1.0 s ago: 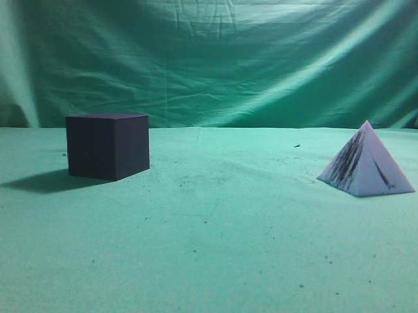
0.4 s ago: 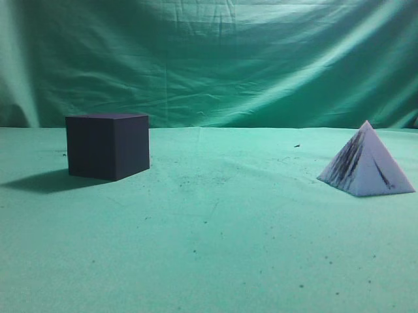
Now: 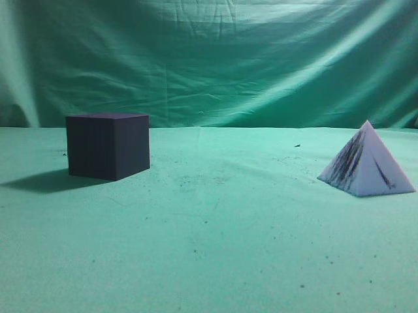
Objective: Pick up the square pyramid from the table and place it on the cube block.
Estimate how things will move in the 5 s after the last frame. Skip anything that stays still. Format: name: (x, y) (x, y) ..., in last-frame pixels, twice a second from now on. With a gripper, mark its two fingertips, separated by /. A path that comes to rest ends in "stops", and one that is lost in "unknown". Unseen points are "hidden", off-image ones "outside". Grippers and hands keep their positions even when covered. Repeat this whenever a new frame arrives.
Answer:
white marbled square pyramid: (366, 165) (366, 165) (366, 165) (366, 165) (366, 165) (366, 165) (366, 165) (365, 166) (360, 166) (331, 77) (192, 17)
black robot gripper: outside outside outside outside outside outside (323, 185)/(391, 170) (324, 188)/(387, 171) (328, 181)/(375, 166) (304, 87)/(345, 77) (164, 17)/(202, 15)

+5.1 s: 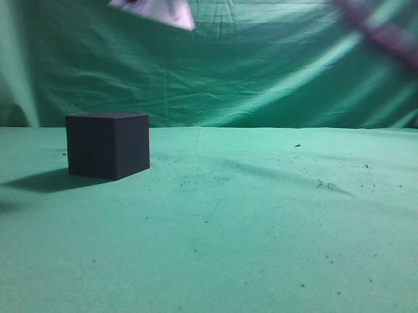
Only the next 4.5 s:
white marbled square pyramid: (157, 3) (109, 70) (107, 95) stops
black robot gripper: (129, 0)/(167, 0) (83, 72)/(125, 68) (75, 94)/(129, 92) outside outside outside outside outside outside outside

